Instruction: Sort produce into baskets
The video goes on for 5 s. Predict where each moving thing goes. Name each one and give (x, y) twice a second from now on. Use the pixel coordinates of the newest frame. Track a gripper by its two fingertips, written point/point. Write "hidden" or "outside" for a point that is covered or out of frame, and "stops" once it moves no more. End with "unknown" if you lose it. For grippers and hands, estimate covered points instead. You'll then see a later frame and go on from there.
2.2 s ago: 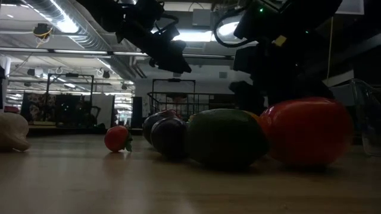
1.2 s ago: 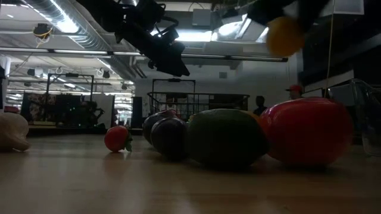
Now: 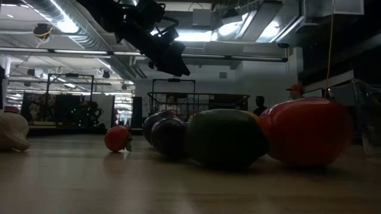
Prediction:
slender purple eggplant: (173, 138) (173, 138) (173, 138) (173, 138) (173, 138) (174, 138) (175, 139) (175, 139) (169, 137) (173, 119) (191, 63)
robot's left gripper: (183, 74)/(189, 74) (183, 73)/(190, 73) (193, 66)/(199, 65) (203, 53)/(209, 47) (185, 60)/(191, 42) (161, 72)/(177, 45) (164, 115)/(185, 94) (170, 140)/(194, 121) (168, 151)/(190, 136) (175, 129)/(192, 113) (192, 67)/(203, 48)

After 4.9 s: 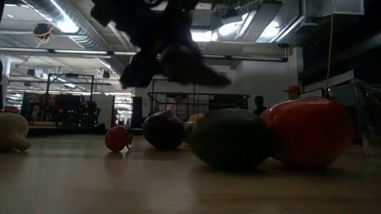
slender purple eggplant: (190, 67) (193, 51) (183, 64) (179, 80) (177, 96) (177, 95) hidden hidden hidden hidden hidden
robot's left gripper: (189, 79)/(201, 59) (195, 60)/(201, 47) (179, 73)/(184, 70) (176, 92)/(178, 94) (172, 100)/(174, 103) (174, 97)/(176, 100) (174, 95)/(178, 100) (184, 85)/(189, 89) (192, 74)/(198, 76) (195, 43)/(201, 40) (179, 29)/(183, 22)
robot's right gripper: outside outside outside outside outside outside outside outside outside/(337, 12) outside/(249, 20) (226, 13)/(223, 39)

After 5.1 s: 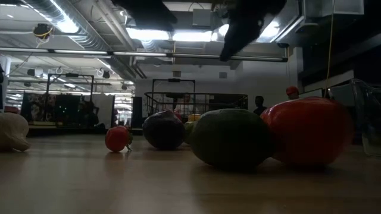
orange-yellow oval fruit: hidden hidden hidden hidden (250, 63) (331, 23) hidden hidden hidden hidden hidden
red tomato: (306, 132) (313, 133) (319, 133) (324, 132) (328, 132) stops
robot's left gripper: (174, 28)/(176, 22) (149, 32)/(150, 23) (143, 36)/(144, 25) (141, 30)/(140, 17) (140, 33)/(138, 20) (146, 52)/(146, 43) (172, 51)/(172, 40) (179, 45)/(178, 33) stops
robot's right gripper: (226, 32)/(222, 53) (232, 102)/(223, 106) (241, 133)/(230, 129) (249, 125)/(238, 124) (255, 52)/(243, 65) (355, 9)/(312, 30) outside outside outside outside outside

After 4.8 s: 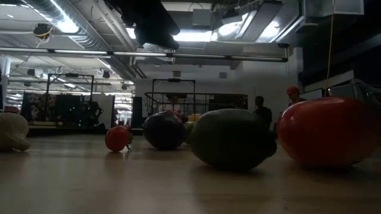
light green cucumber: (205, 133) (205, 133) (205, 133) (205, 133) (205, 133) (204, 133) (208, 88) (199, 79) (188, 84) (182, 92) (177, 100)
robot's left gripper: (179, 46)/(178, 33) (187, 45)/(189, 29) (212, 64)/(223, 52) (201, 109)/(213, 106) (195, 133)/(208, 135) (197, 136)/(205, 137) (200, 94)/(208, 91) (189, 69)/(196, 66) (180, 88)/(185, 89) (171, 100)/(176, 104) (171, 101)/(175, 104)

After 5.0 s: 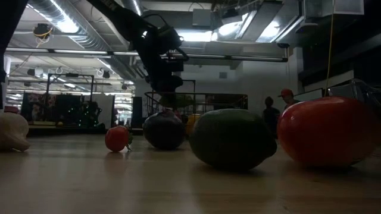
light green cucumber: (177, 100) (179, 104) (181, 109) (183, 112) stops
orange carrot: hidden hidden hidden hidden hidden hidden hidden hidden hidden (233, 111) (209, 83)
robot's left gripper: (171, 101)/(175, 104) (170, 101)/(175, 106) (170, 98)/(176, 105) (176, 63)/(183, 65) (158, 47)/(164, 42) (141, 47)/(145, 36) (134, 38)/(138, 21) stops
robot's right gripper: outside outside outside outside (347, 40)/(296, 51) (270, 58)/(243, 60) (249, 112)/(228, 102) (239, 134)/(223, 126) (236, 132)/(226, 128) (250, 116)/(239, 113) (222, 74)/(216, 72)

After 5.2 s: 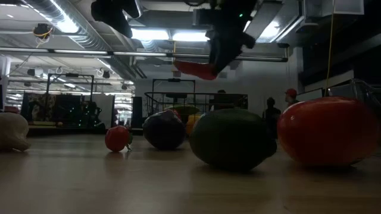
orange carrot: (197, 70) (197, 83) (198, 99) (195, 109) (195, 109) (197, 115) (199, 123) (199, 127) stops
robot's left gripper: (133, 36)/(137, 19) (133, 36)/(138, 19) (133, 36)/(138, 19) (133, 36)/(138, 19) (134, 36)/(138, 19) (134, 36)/(138, 19) (134, 36)/(138, 19) (134, 36)/(138, 19) (134, 36)/(138, 19) (106, 41)/(103, 26) (54, 75)/(36, 69)
robot's right gripper: (214, 68)/(210, 65) (213, 78)/(213, 78) (213, 98)/(213, 98) (210, 108)/(211, 107) (210, 108)/(211, 107) (210, 108)/(210, 107) (210, 109)/(211, 107) (207, 101)/(209, 98) (211, 69)/(212, 72) (206, 46)/(203, 54) (220, 26)/(208, 41)

